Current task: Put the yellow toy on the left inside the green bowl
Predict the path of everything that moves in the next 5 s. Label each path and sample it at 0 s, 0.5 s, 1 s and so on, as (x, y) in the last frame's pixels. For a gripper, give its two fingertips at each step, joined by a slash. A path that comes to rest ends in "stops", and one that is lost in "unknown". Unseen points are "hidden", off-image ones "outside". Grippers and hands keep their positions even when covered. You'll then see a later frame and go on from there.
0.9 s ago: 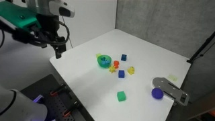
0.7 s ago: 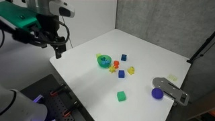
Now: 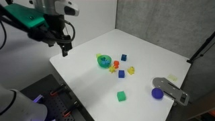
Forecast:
gripper: (64, 57)/(52, 48) (80, 52)/(69, 44) (98, 51)/(89, 44) (111, 57)/(103, 50) (114, 62)/(107, 55) (114, 63)/(107, 56) (117, 67)/(111, 60) (118, 70)/(113, 64) (119, 71)/(114, 65) (117, 71)/(113, 65) (114, 72)/(110, 65)

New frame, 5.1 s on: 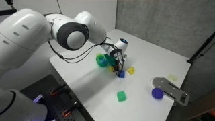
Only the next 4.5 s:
yellow star toy: (112, 69) (112, 64) (112, 59) (110, 55) (103, 52) (103, 59) stops
gripper: (114, 71)/(110, 65) (113, 71)/(110, 67) (114, 65)/(113, 62) (109, 57)/(108, 56) (102, 55)/(101, 55) (102, 58)/(98, 55) (105, 57)/(99, 52) (110, 53)/(103, 49) (109, 57)/(102, 52) (102, 57)/(95, 52)

